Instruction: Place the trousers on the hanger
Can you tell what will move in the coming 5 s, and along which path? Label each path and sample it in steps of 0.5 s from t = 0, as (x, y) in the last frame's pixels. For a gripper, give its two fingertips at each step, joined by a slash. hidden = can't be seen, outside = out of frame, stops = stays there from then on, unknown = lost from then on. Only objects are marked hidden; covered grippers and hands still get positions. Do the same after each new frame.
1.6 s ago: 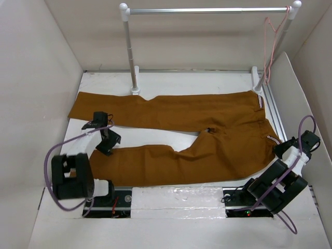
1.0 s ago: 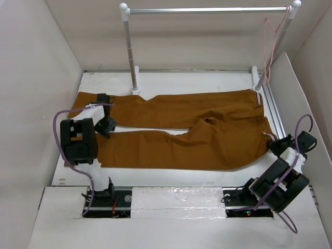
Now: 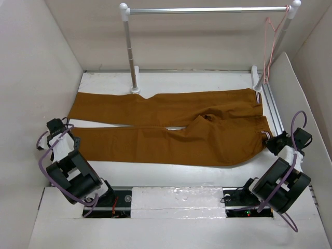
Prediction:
brown trousers: (183, 128) (183, 128) (183, 128) (176, 114) (174, 113) (174, 112) (173, 112) (173, 113) (169, 108) stops
robot's left gripper: (74, 161)/(77, 149) (75, 161)/(76, 154) (73, 154)/(73, 152) (57, 121)/(58, 119) (65, 94)/(66, 92) (70, 92)/(71, 90) (74, 96)/(75, 94) (75, 97)/(75, 96) (66, 85)/(67, 83) (75, 92)/(76, 91) (71, 90)/(72, 89)
robot's right gripper: (264, 141)/(264, 141) (263, 140)/(263, 140) (267, 136)/(267, 136) (272, 112)/(272, 112) (266, 91)/(266, 91) (257, 89)/(263, 95) (258, 105)/(267, 110) (259, 106)/(259, 106) (267, 92)/(267, 92) (257, 85)/(261, 89) (260, 85)/(268, 90)

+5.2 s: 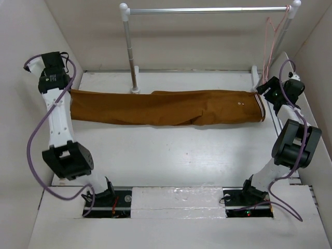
brown trousers: (167, 108) (165, 110) (165, 110) (163, 110) (175, 120) (187, 130) (188, 131) (188, 131) (188, 131) (188, 131) (186, 129)
robot's left gripper: (63, 89)/(64, 87) (72, 92)/(73, 91) (76, 99)/(85, 91) (104, 104)/(113, 98) (98, 111)/(105, 104) (98, 115)/(106, 108) (90, 110)/(96, 103) (102, 115)/(103, 114) (97, 109)/(102, 104) (100, 110)/(101, 109) (97, 99)/(98, 98)
robot's right gripper: (258, 88)/(266, 93) (255, 90)/(263, 96) (251, 105)/(262, 112) (243, 118)/(245, 120) (257, 128)/(257, 128) (272, 145)/(276, 152) (258, 123)/(259, 124) (231, 125)/(231, 125) (214, 135)/(214, 135) (212, 134)/(214, 134) (211, 134)/(214, 134)

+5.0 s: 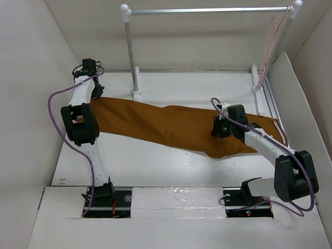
brown trousers: (186, 129) (186, 129) (186, 129) (185, 129) (185, 130) (185, 130) (185, 129) (188, 125) (194, 132) (206, 131) (182, 131)
robot's left gripper: (97, 99)/(98, 98) (91, 111)/(101, 103) (102, 97)/(114, 88) (151, 120)/(163, 117) (133, 127)/(144, 120) (129, 126)/(140, 120) (128, 131)/(139, 125) (131, 134)/(142, 128) (165, 145)/(178, 144) (201, 155)/(214, 155) (114, 122)/(124, 111)
robot's right gripper: (211, 134)/(214, 133) (225, 121)/(236, 120) (249, 121)/(261, 125) (253, 135)/(253, 135) (260, 133)/(270, 141) (266, 143)/(274, 157) (272, 145)/(273, 145) (277, 106)/(278, 107) (274, 96)/(275, 96) (271, 79)/(272, 79) (209, 81)/(210, 80)

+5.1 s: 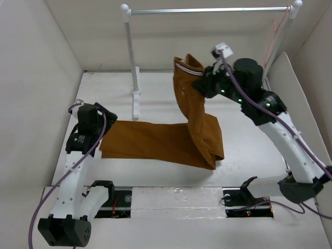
brown trousers: (176, 132) (155, 140) (141, 146) stops
pink wire hanger: (270, 45) (270, 45) (270, 45) (270, 45) (270, 45) (270, 45) (268, 45) (265, 44) (260, 51) (237, 85) (223, 105)
robot's left gripper: (106, 127)/(116, 115) (93, 107)/(103, 94) (93, 114)/(104, 101) (117, 146)/(127, 136) (121, 130)/(126, 125) (147, 86)/(148, 85) (158, 117)/(165, 117) (162, 113)/(172, 112) (186, 94)/(200, 94) (216, 92)/(231, 93) (209, 99)/(223, 98)
robot's right gripper: (193, 82)/(194, 82) (129, 96)/(130, 95) (134, 129)/(140, 123) (193, 149)/(203, 143) (198, 134)/(208, 128) (271, 40)/(285, 37) (261, 58)/(268, 58) (266, 55)/(266, 55) (257, 71)/(257, 71) (238, 99)/(238, 99) (226, 116)/(226, 116)

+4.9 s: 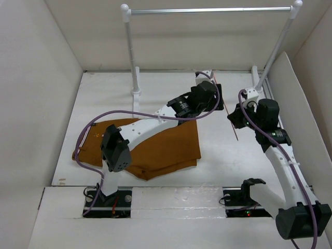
brown trousers: (141, 146) (141, 146) (141, 146) (141, 146) (141, 146) (141, 146) (152, 145) (170, 144) (178, 145) stops
pink wire hanger: (224, 104) (219, 110) (216, 116) (207, 136) (203, 145) (202, 146) (199, 146) (186, 146) (178, 147) (179, 149) (179, 151)
robot's left gripper: (208, 102)/(223, 102) (207, 98)/(219, 96) (212, 95)/(214, 95) (202, 122)/(203, 121) (196, 132)/(198, 132) (194, 133)/(196, 133) (192, 133)/(193, 133) (179, 136)/(180, 135) (168, 133)/(170, 132) (176, 135)/(177, 135) (176, 135)/(178, 135)
robot's right gripper: (228, 115)/(228, 115) (222, 120)/(222, 120) (221, 122)/(221, 122) (218, 133)/(229, 127) (207, 144)/(209, 143) (195, 143)/(200, 140) (196, 143)/(196, 143) (227, 130)/(227, 130) (231, 137)/(231, 137) stops

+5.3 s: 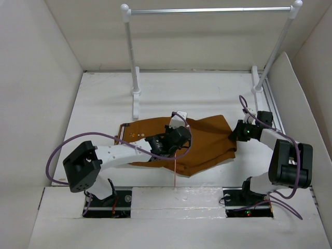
brown trousers: (179, 144) (183, 133) (186, 118) (191, 114) (192, 115) (192, 113) (211, 84) (252, 79) (243, 75) (214, 79) (236, 77)
pink wire hanger: (176, 151) (180, 133) (183, 113) (185, 107) (185, 106) (187, 100) (220, 60) (256, 44) (250, 45) (230, 46) (252, 41)
robot's left gripper: (176, 134)/(177, 135) (179, 121)/(181, 121) (182, 81)/(184, 81) (187, 82)/(189, 81) (189, 81)/(191, 81) (187, 71)/(196, 70) (144, 57)/(164, 50) (153, 97)/(172, 94) (154, 101)/(171, 98) stops
robot's right gripper: (229, 137)/(229, 137) (228, 122)/(241, 119) (205, 118)/(214, 107) (172, 124)/(176, 118) (167, 123)/(171, 119) (166, 114)/(166, 114) (194, 74)/(194, 74) (227, 50)/(227, 50) (221, 49)/(221, 49) (209, 54)/(209, 54) (233, 44)/(233, 44)

